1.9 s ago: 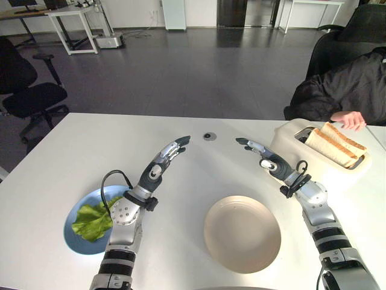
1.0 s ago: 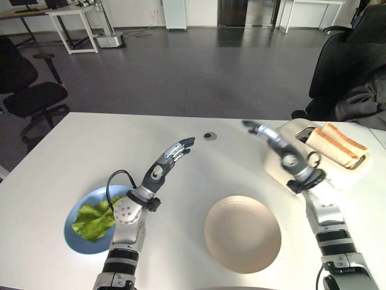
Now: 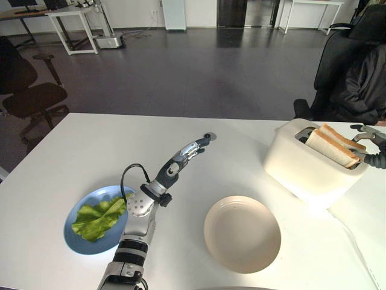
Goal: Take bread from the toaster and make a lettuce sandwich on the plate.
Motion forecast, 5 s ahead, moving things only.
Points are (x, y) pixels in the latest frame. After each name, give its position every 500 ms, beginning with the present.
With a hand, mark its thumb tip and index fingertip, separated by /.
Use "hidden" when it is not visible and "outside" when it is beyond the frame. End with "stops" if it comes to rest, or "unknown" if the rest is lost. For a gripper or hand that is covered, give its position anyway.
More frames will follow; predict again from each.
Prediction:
white bread slice: (338, 148) (332, 110) (254, 201) (233, 232) (232, 233) (232, 233) (232, 233) (234, 233) (239, 233) (243, 233) (243, 233)
green lettuce leaf: (100, 218) (100, 218) (100, 218) (103, 217) (104, 212) (106, 204) (156, 203) (232, 214) (240, 222) (244, 228) (244, 227)
left robot hand: (171, 171)/(209, 140) (147, 160)/(187, 123) (113, 184)/(130, 153) (98, 218)/(100, 196) (99, 223)/(99, 204) (99, 216)/(100, 200) (142, 212)/(146, 198) (214, 218)/(224, 203) (224, 220)/(234, 207) (229, 223)/(239, 212) (222, 241)/(236, 200)
right robot hand: (351, 152)/(353, 140) (364, 113)/(363, 93) (268, 185)/(261, 172) (235, 203)/(223, 193) (237, 202)/(219, 190) (240, 199)/(218, 186) (257, 181)/(232, 167) (280, 161)/(252, 145) (279, 167)/(250, 150) (278, 173)/(248, 155) (287, 163)/(254, 140)

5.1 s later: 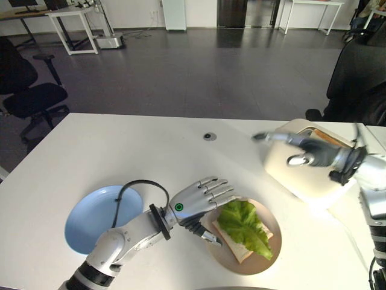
white bread slice: (242, 233) (242, 233) (242, 233) (242, 233) (242, 233) (242, 233) (248, 235) (251, 235) (245, 225) (234, 212) (224, 184)
white bread slice: (330, 156) (330, 153) (331, 145) (346, 127) (264, 202) (260, 225) (255, 226) (250, 226) (240, 218) (227, 204) (217, 178)
green lettuce leaf: (244, 227) (244, 227) (244, 227) (244, 227) (244, 227) (244, 227) (251, 230) (255, 231) (250, 221) (240, 208) (229, 181)
beige plate: (243, 236) (243, 236) (243, 236) (243, 236) (243, 236) (243, 236) (248, 236) (250, 235) (244, 226) (234, 212) (223, 184)
left robot hand: (221, 245)/(235, 198) (163, 179)/(204, 134) (165, 181)/(205, 137) (159, 179)/(200, 135) (180, 233)/(209, 159) (203, 262)/(236, 190) (210, 277)/(243, 224) (216, 289)/(248, 250) (217, 274)/(239, 233) (209, 224)/(217, 199) (199, 209)/(205, 194)
right robot hand: (288, 161)/(256, 137) (333, 159)/(343, 142) (343, 149)/(346, 134) (359, 124)/(366, 106) (273, 194)/(261, 178) (266, 214)/(251, 200) (253, 212)/(241, 199) (246, 194)/(232, 182) (265, 146)/(241, 131) (293, 215)/(284, 198) (257, 207)/(251, 197)
human hand on the right: outside outside outside outside outside outside outside (355, 114)/(358, 120) (362, 120)/(366, 125) outside outside

